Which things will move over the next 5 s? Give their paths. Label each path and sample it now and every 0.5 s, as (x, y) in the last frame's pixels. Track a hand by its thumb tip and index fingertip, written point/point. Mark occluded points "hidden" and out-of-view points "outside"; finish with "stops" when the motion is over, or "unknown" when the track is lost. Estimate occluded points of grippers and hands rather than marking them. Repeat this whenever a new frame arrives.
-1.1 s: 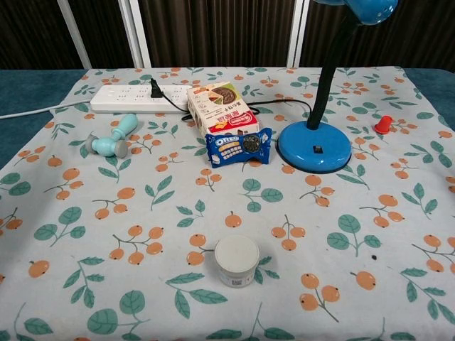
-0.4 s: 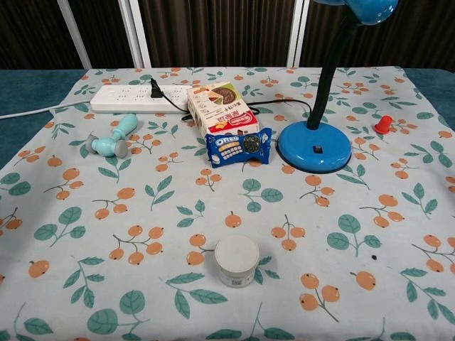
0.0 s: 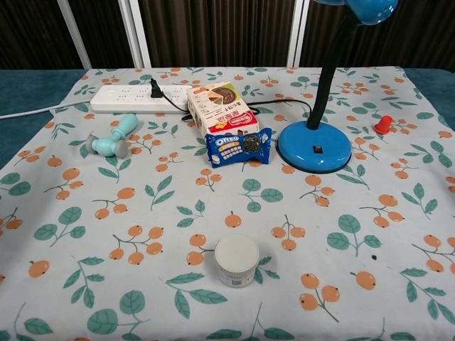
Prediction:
robot hand: outside outside (407, 179)/(368, 132) (357, 173)/(323, 144) (346, 170)/(315, 148) (350, 167)/(319, 144) (350, 168)/(319, 146) (349, 171)/(316, 149) (347, 167)/(315, 147) (384, 161)/(349, 110) outside

